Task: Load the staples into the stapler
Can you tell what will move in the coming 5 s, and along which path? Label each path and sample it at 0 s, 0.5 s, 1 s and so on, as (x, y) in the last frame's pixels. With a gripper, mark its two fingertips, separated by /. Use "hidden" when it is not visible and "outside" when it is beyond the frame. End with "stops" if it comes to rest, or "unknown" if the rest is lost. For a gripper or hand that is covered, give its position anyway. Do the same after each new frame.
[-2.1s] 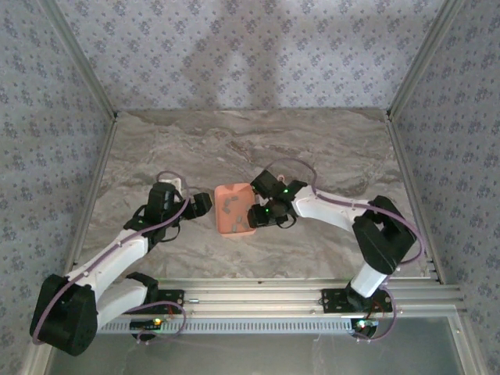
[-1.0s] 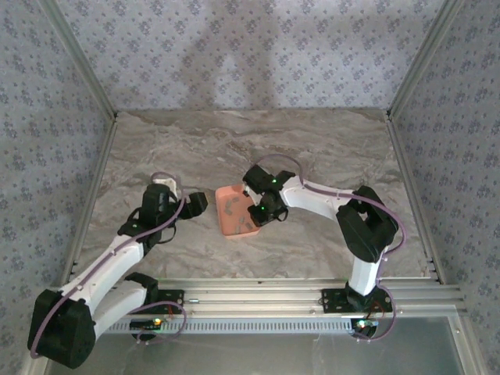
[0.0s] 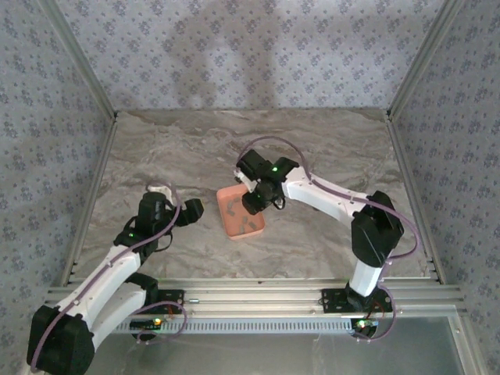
robot's left gripper: (178, 209)/(199, 203) (175, 210)/(196, 204) (173, 212)/(195, 206) (172, 213)/(195, 207) (172, 213)/(195, 207) (171, 212)/(194, 206) (169, 212)/(192, 206) (169, 212)/(192, 206) (171, 210)/(194, 204) (179, 204)/(200, 199) (204, 197)/(224, 199)
robot's right gripper: (252, 207)/(260, 201) (240, 217)/(249, 210) (236, 220)/(245, 213) (237, 220)/(247, 214) (239, 217)/(250, 213) (240, 219)/(249, 216) (242, 219)/(248, 217) (243, 218)/(247, 216) (241, 207)/(244, 206) (248, 204)/(252, 204) (278, 209)/(282, 209)

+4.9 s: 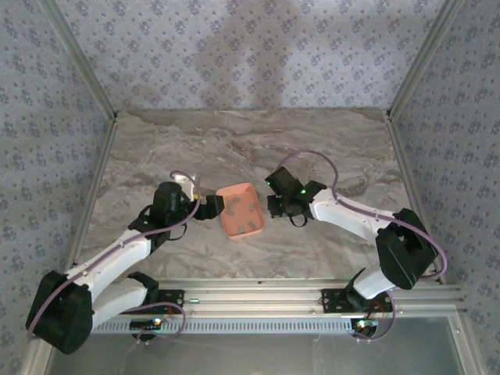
silver staple strip: hidden (299, 232) (299, 232) (298, 232) (298, 232) (299, 233) (298, 222) hidden hidden hidden hidden
robot's right gripper: (275, 207)/(278, 207) (295, 223)/(299, 223) (295, 229)/(304, 228) (294, 227)/(302, 226) (295, 230)/(302, 229) (297, 230)/(302, 230) (298, 227)/(302, 226) (284, 193)/(288, 193) (278, 193)/(281, 193) stops

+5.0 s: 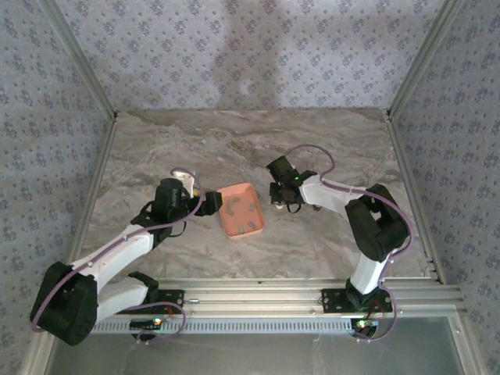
pink stapler: (280, 192) (280, 194) (280, 194) (280, 194) (280, 194) (280, 195) (280, 195) (280, 195) (281, 195) (281, 198) (281, 203)
robot's right gripper: (279, 196)/(282, 196) (279, 199)/(283, 199) (278, 190)/(286, 191) (280, 196)/(286, 197) (282, 201)/(286, 201) (283, 203)/(288, 204) (280, 198)/(287, 199) (281, 200)/(287, 201) (281, 201)/(285, 202) (282, 207)/(286, 207) (282, 213)/(286, 214)

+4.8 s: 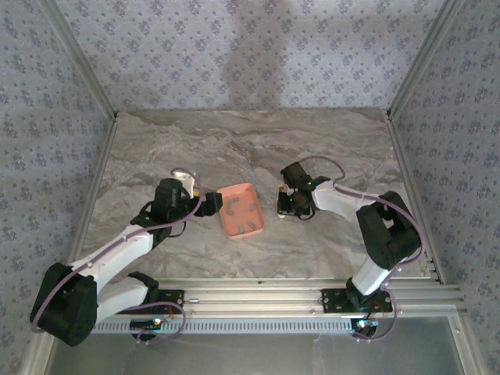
pink stapler: (281, 202) (281, 205) (281, 206) (281, 206) (281, 206) (281, 206) (281, 207) (282, 209) (282, 211) stops
robot's left gripper: (199, 194)/(220, 196) (199, 194)/(221, 196) (214, 184)/(234, 188) (244, 177)/(262, 183) (264, 175)/(281, 180) (272, 179)/(287, 184) (280, 187)/(292, 191) (289, 193)/(298, 200) (288, 203)/(296, 211) (279, 198)/(290, 206) (262, 197)/(275, 204)
robot's right gripper: (282, 211)/(286, 211) (283, 215)/(287, 216) (283, 211)/(290, 212) (293, 217)/(300, 218) (291, 220)/(298, 222) (288, 221)/(294, 223) (287, 222)/(292, 224) (287, 224)/(293, 226) (289, 225)/(295, 227) (287, 215)/(294, 218) (282, 211)/(289, 215)

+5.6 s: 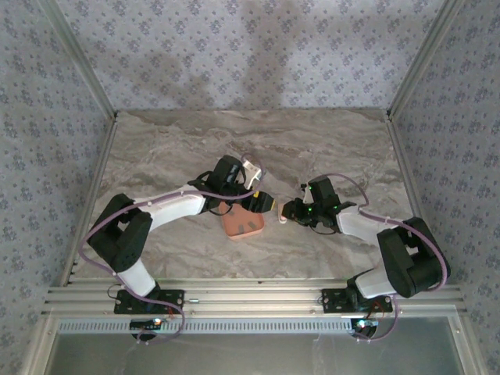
pink stapler: (282, 213) (282, 213) (282, 213) (282, 213) (282, 213) hidden hidden (284, 195) stops
robot's left gripper: (260, 196)/(274, 203) (260, 196)/(274, 203) (252, 191)/(267, 198) (229, 189)/(248, 195) (221, 190)/(240, 196) (218, 189)/(237, 195) (216, 188)/(235, 193) stops
robot's right gripper: (283, 213)/(287, 215) (283, 214)/(287, 216) (281, 210)/(291, 212) (278, 211)/(290, 211) (280, 220)/(292, 219) (285, 218)/(291, 217) (284, 197)/(290, 197) (283, 200)/(290, 200) (294, 189)/(307, 189) (316, 192)/(329, 192) (315, 198)/(323, 198)

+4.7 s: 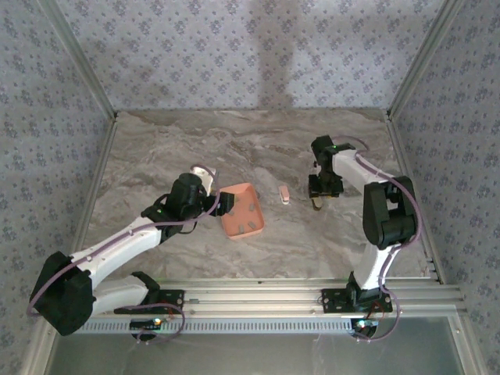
beige stapler: (316, 201) (316, 201) (316, 201) (316, 201) (314, 198) (301, 186) (296, 191) (296, 191) hidden hidden (296, 191)
robot's left gripper: (212, 190)/(231, 195) (212, 189)/(232, 194) (212, 189)/(232, 194) (212, 189)/(232, 194) (213, 190)/(232, 195) (212, 189)/(232, 195) (207, 191)/(229, 194) (203, 206)/(222, 202) (214, 208)/(233, 204) (231, 193)/(249, 192) (183, 156)/(212, 158)
robot's right gripper: (315, 197)/(327, 197) (314, 198)/(324, 198) (313, 195)/(324, 194) (311, 199)/(323, 199) (311, 199)/(318, 199) (298, 186)/(304, 185) (292, 190)/(304, 189) (262, 194)/(275, 195) (257, 215)/(270, 216) (279, 205)/(293, 208) (331, 166)/(359, 171)

